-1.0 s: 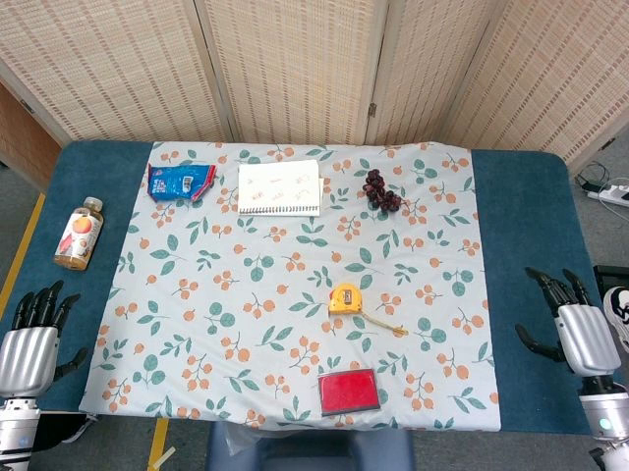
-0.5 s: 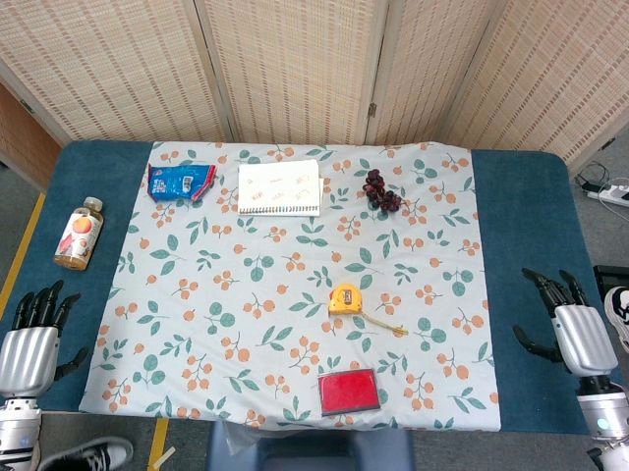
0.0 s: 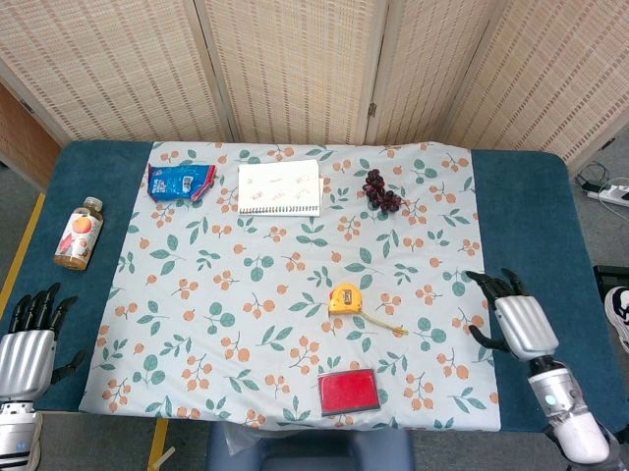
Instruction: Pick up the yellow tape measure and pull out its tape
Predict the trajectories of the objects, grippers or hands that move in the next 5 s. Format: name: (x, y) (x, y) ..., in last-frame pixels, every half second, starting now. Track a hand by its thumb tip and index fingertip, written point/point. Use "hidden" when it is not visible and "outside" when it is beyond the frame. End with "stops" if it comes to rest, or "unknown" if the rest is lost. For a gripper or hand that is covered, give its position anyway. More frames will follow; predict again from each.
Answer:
yellow tape measure: (345, 299) (345, 299) (345, 299) (345, 299) (341, 298) (322, 288) (291, 280) (278, 287) stops
left robot hand: (84, 351)/(77, 297) (84, 353)/(76, 299) (83, 354)/(75, 300) (82, 354)/(75, 300) (88, 348)/(80, 294) (169, 313)/(166, 253) (250, 307)/(257, 246) (272, 306)/(283, 247) (269, 300)/(279, 242) (268, 302)/(281, 247) (270, 302)/(282, 250)
right robot hand: (471, 327)/(467, 273) (403, 323)/(388, 273) (363, 319)/(344, 274) (351, 315)/(332, 277) (344, 313)/(330, 284) (323, 304)/(316, 272) (291, 296)/(286, 261) (278, 305)/(272, 269) (280, 307)/(273, 272) (278, 309)/(271, 275) (275, 308)/(268, 274)

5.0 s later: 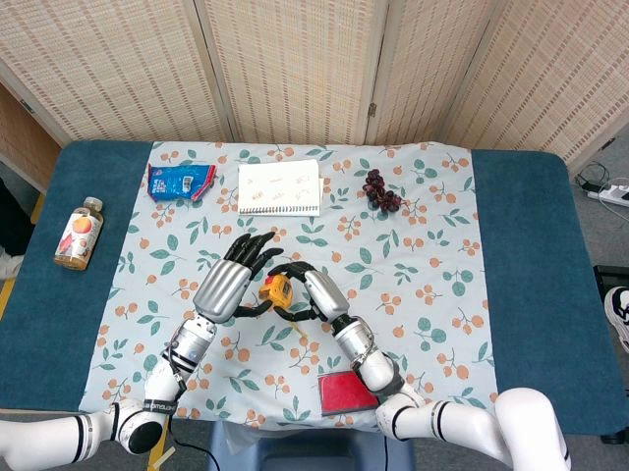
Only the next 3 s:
yellow tape measure: (276, 291) (276, 291) (279, 292) (281, 292) (283, 290) (291, 287) (317, 287)
left robot hand: (270, 302)/(282, 250) (270, 296)/(282, 254) (265, 290)/(270, 253) (256, 286)/(263, 267) (255, 284)/(260, 279) (246, 277)/(248, 273) (206, 258)/(208, 253)
right robot hand: (275, 308)/(268, 274) (276, 308)/(269, 274) (278, 309)/(272, 275) (280, 308)/(273, 274) (281, 307)/(275, 272) (291, 304)/(285, 270) (317, 303)/(311, 270)

